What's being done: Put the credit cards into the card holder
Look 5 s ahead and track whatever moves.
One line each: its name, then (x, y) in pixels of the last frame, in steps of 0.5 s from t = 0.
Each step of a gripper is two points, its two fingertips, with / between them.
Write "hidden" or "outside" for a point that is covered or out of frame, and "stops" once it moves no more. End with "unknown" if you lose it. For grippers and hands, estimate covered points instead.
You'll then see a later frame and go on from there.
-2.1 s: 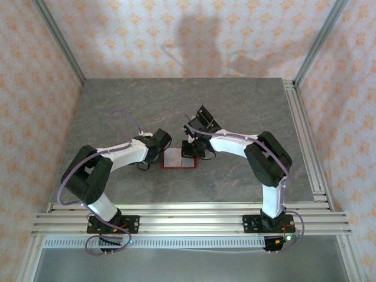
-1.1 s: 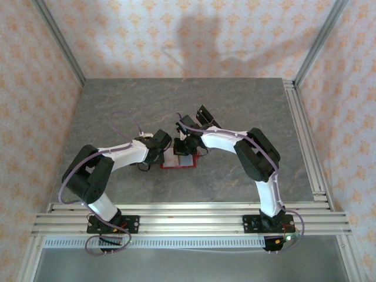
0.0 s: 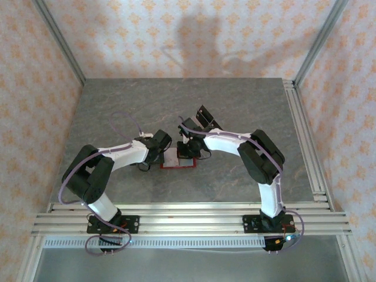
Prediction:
robot's right gripper: (180, 157)/(180, 157) (176, 161)/(176, 161) (176, 159)/(176, 159) (180, 154)/(180, 154) (177, 154)/(177, 154) (174, 154)/(174, 154) (170, 155)/(170, 155) (177, 151)/(178, 151) (184, 158)/(185, 158) (187, 161)/(188, 161) (182, 148)/(188, 149)

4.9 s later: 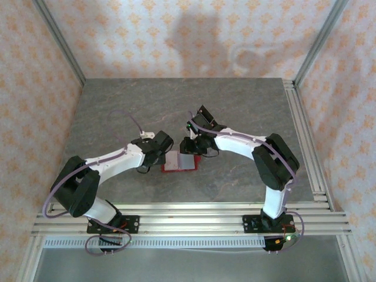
robot's left gripper: (136, 157)/(157, 156) (139, 157)/(160, 157) (139, 160)/(160, 159) (140, 161)/(160, 160) (144, 159)/(165, 158) (157, 160)/(177, 160) (158, 163)/(178, 164) stops

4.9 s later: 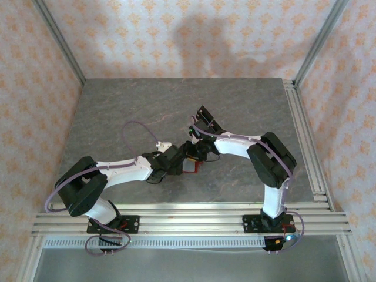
pale pink credit card: (196, 123) (196, 123) hidden (196, 123) (196, 123) (196, 123) (196, 123) (196, 123) (196, 123) (194, 130) (191, 143)
robot's left gripper: (157, 164)/(177, 165) (152, 158)/(173, 157) (145, 158)/(167, 156) (138, 157)/(160, 154) (141, 153)/(162, 149) (141, 153)/(162, 150) (142, 154)/(163, 151) (142, 154)/(163, 151) (143, 154)/(163, 152) (144, 154)/(164, 153) (146, 156)/(166, 155)
robot's right gripper: (181, 156)/(189, 158) (170, 150)/(178, 152) (163, 153)/(170, 154) (181, 118)/(189, 119) (196, 123)/(201, 121) (195, 123)/(199, 121) (196, 122)/(201, 119) (197, 124)/(198, 123) (196, 122)/(196, 122) (192, 118)/(192, 118) (195, 148)/(195, 148)

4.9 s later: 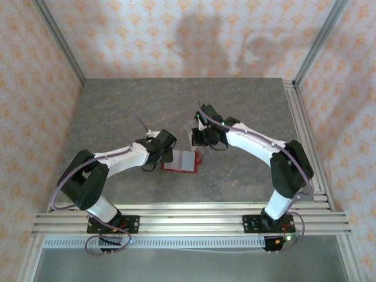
pale pink credit card: (192, 141) (185, 153) (185, 155) (185, 157) (184, 158) stops
robot's right gripper: (194, 140)/(194, 140) (188, 153)/(188, 153) (188, 156)/(188, 156) (187, 158)/(187, 158) (185, 159)/(185, 159) (186, 160)/(186, 160) (185, 162)/(185, 162) (185, 162)/(185, 162) (186, 163)/(186, 163) (184, 161)/(184, 161) (184, 160)/(184, 160)

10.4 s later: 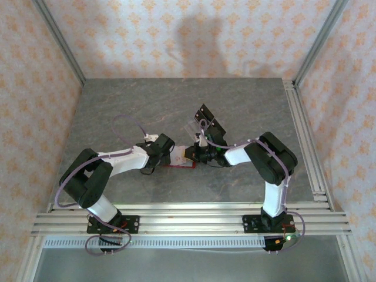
pale pink credit card: (180, 155) (179, 154) (179, 154) (177, 154) (176, 155) (175, 155) (173, 155) (170, 155) stops
robot's left gripper: (143, 159)/(163, 157) (144, 158)/(164, 156) (144, 158)/(164, 156) (144, 158)/(163, 156) (138, 160)/(158, 157) (136, 159)/(157, 157) (136, 161)/(156, 159) (137, 161)/(157, 159) (135, 161)/(156, 159) stops
robot's right gripper: (183, 156)/(183, 156) (183, 154)/(183, 154) (181, 155)/(181, 155) (178, 152)/(185, 155) (185, 148)/(186, 149) (186, 156)/(186, 156) (181, 157)/(181, 157) (177, 157)/(177, 157) (181, 150)/(181, 150) (177, 148)/(177, 148) (179, 153)/(179, 153)

